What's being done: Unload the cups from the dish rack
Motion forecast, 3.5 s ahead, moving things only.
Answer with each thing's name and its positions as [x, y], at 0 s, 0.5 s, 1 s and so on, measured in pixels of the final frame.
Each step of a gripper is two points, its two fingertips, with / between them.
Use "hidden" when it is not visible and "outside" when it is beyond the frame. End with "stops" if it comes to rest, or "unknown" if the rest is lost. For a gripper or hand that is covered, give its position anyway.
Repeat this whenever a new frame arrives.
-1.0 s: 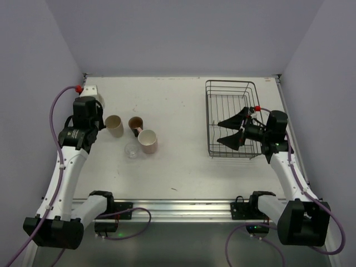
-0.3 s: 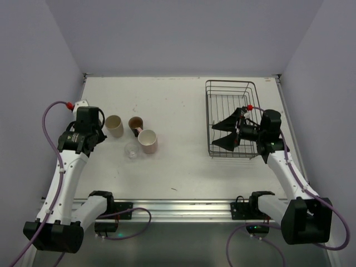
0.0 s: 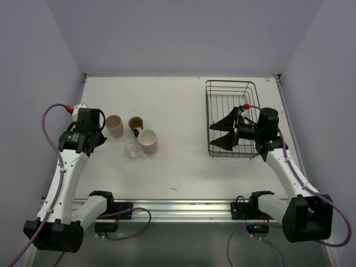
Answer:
robot's left gripper: [95, 141]/[98, 140] [102, 150]/[104, 149] [105, 156]/[108, 154] [109, 155]/[111, 154] [110, 157]/[112, 155] [110, 157]/[112, 156] [104, 159]/[118, 150] [105, 153]/[121, 141]

